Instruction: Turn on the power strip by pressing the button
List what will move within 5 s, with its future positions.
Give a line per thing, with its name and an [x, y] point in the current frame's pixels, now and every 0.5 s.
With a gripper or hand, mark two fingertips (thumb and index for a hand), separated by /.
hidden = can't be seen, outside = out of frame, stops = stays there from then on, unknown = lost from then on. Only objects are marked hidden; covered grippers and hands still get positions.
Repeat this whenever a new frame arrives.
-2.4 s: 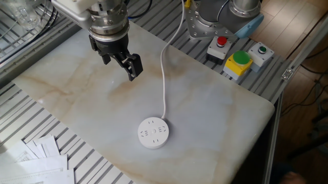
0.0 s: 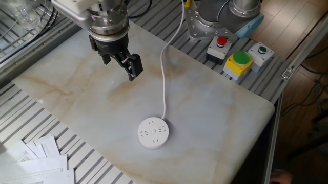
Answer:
round white power strip: [153, 133] [153, 133] [153, 133] [153, 133] [153, 133] [153, 133] [149, 127] [143, 121] [139, 117] [128, 112] [123, 109]
gripper: [132, 76]/[110, 62] [132, 76]/[110, 62] [132, 76]/[110, 62] [122, 75]/[122, 74] [123, 81]/[123, 81] [129, 91]/[129, 91] [135, 107]/[135, 107] [141, 115]/[140, 115] [141, 113]/[141, 113] [143, 101]/[143, 101] [132, 102]/[132, 102]

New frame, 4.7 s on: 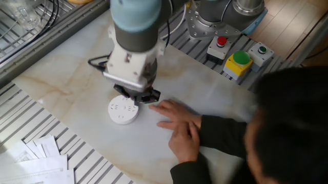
round white power strip: [123, 109] [123, 109] [120, 108] [117, 105] [119, 109] [122, 116] [118, 116] [114, 116] stops
human hand on the left: [157, 124]/[149, 106] [155, 127]/[146, 116] [146, 128]/[137, 116] [137, 118]/[133, 102] [136, 107]/[134, 100] [138, 108]/[133, 103] [137, 109]/[131, 104] [136, 110]/[129, 104] [135, 110]/[128, 105] [132, 109]/[126, 104] [128, 107]/[123, 103]
human hand on the right: [191, 122]/[183, 123] [188, 122]/[180, 123] [182, 123]/[175, 125] stops
gripper: [140, 102]/[139, 102] [123, 102]/[122, 102] [115, 106]/[115, 106] [110, 104]/[110, 104] [110, 101]/[109, 101] [116, 104]/[115, 104] [116, 108]/[116, 108] [112, 112]/[112, 112] [112, 112]/[112, 112] [115, 112]/[114, 112] [115, 103]/[115, 103]

